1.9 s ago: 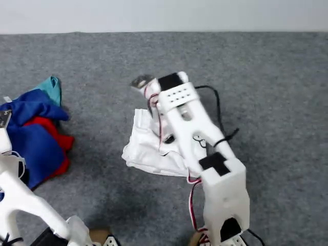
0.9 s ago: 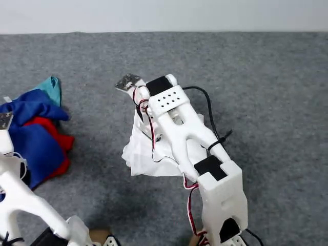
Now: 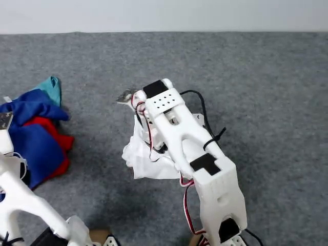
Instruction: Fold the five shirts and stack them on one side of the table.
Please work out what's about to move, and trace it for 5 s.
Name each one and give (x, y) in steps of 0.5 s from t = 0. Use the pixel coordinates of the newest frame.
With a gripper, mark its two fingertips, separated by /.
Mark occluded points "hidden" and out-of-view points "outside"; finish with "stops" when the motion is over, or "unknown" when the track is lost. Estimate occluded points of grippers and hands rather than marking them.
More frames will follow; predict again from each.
right gripper: (164, 152)/(169, 149) (143, 167)/(148, 163) (143, 168)/(147, 164) (142, 169)/(146, 165) (148, 174)/(152, 170) (145, 173)/(149, 169) (143, 151)/(147, 147) (147, 134)/(151, 130) (164, 123)/(170, 120) (178, 127)/(193, 125) (181, 143)/(205, 139)

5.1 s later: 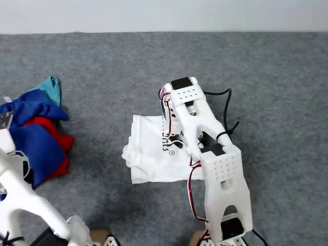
white printed shirt: (169, 149) (179, 145) (204, 129) (218, 121) (216, 121) (212, 124) (210, 125) (210, 126) (210, 125) (211, 123) (211, 122)
right gripper: (181, 147)/(207, 141) (192, 143)/(215, 137) (216, 118)/(231, 110) (226, 108)/(238, 100) (215, 122)/(232, 113) (199, 140)/(219, 132) (199, 132)/(219, 126) (210, 120)/(230, 121) (214, 119)/(232, 123) (213, 122)/(227, 125) (212, 125)/(222, 127)

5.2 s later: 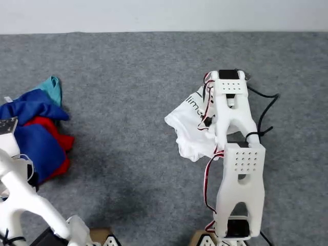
white printed shirt: (212, 121) (246, 134) (280, 146) (299, 150) (302, 150) (302, 150) (301, 150) stops
left gripper: (36, 191)/(27, 194) (38, 187)/(30, 190) (40, 183)/(32, 186) (41, 182)/(33, 184) (41, 182)/(33, 184) (41, 182)/(33, 184) (41, 182)/(33, 184) (38, 178)/(29, 180) (25, 159)/(7, 160) (14, 148)/(2, 150) (4, 139)/(1, 141)
right gripper: (211, 126)/(220, 128) (250, 132)/(257, 135) (288, 138)/(294, 142) (311, 140)/(316, 145) (316, 140)/(323, 147) (309, 140)/(319, 149) (295, 139)/(308, 151) (280, 143)/(296, 156) (261, 161)/(277, 171) (255, 170)/(268, 177) (252, 177)/(262, 181)

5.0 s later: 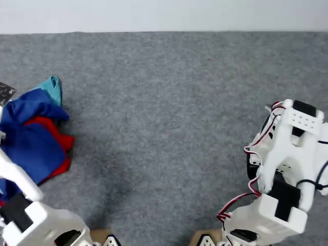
dark blue shirt: (28, 140) (39, 112) (78, 108) (137, 121) (136, 132) (133, 136) (132, 137) (130, 140) (124, 141) (126, 148) (121, 150)
left gripper: (4, 139)/(1, 141) (19, 106)/(14, 107) (54, 96)/(49, 96) (102, 101)/(97, 101) (75, 125)/(70, 126) (74, 128)/(54, 124) (115, 131)/(98, 125) (114, 132)/(108, 129) (89, 119)/(84, 118) (81, 160)/(76, 158) (82, 183)/(77, 181)
right gripper: (252, 177)/(262, 181) (252, 177)/(262, 181) (251, 177)/(262, 182) (250, 177)/(260, 182) (234, 172)/(244, 174) (229, 156)/(239, 156) (229, 158)/(239, 158) (229, 162)/(239, 162) (229, 159)/(239, 159) (205, 138)/(219, 133) (181, 120)/(199, 111)

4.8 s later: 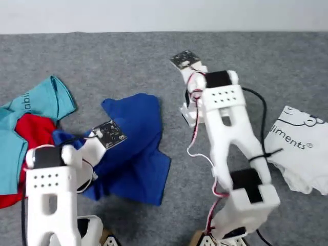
dark blue shirt: (121, 151) (121, 150) (122, 150) (126, 149) (142, 144) (144, 149) (146, 155) (148, 157) stops
left gripper: (82, 183)/(77, 181) (82, 183)/(77, 181) (82, 183)/(77, 180) (82, 177)/(77, 174) (81, 155)/(76, 153) (78, 159)/(73, 157) (76, 162)/(70, 160) (74, 163)/(69, 161) (75, 167)/(69, 165) stops
right gripper: (193, 126)/(211, 117) (164, 112)/(181, 102) (158, 117)/(168, 111) (159, 116)/(164, 113) (187, 102)/(193, 98) (195, 118)/(202, 114) (204, 135)/(212, 130) (198, 139)/(214, 133) (194, 139)/(214, 132) (196, 144)/(215, 136) (197, 148)/(212, 140)

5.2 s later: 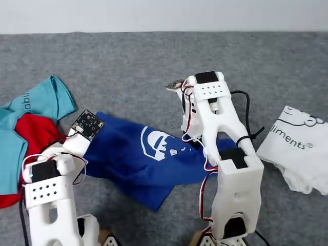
dark blue shirt: (149, 158) (151, 157) (152, 156) (154, 156) (154, 156) (154, 156) (154, 156) (152, 152) (148, 146) (138, 122) (130, 101)
left gripper: (75, 169)/(70, 167) (81, 161)/(75, 159) (90, 155)/(79, 152) (87, 141)/(64, 139) (93, 142)/(69, 142) (93, 147)/(71, 147) (95, 149)/(75, 147) (89, 138)/(74, 134) (78, 118)/(70, 117) (61, 89)/(55, 88) (50, 74)/(44, 73)
right gripper: (198, 149)/(210, 142) (210, 141)/(218, 136) (219, 134)/(225, 132) (228, 138)/(234, 135) (230, 144)/(235, 141) (230, 144)/(235, 141) (230, 144)/(235, 141) (231, 140)/(236, 137) (233, 133)/(239, 130) (240, 112)/(245, 109) (248, 96)/(253, 93)

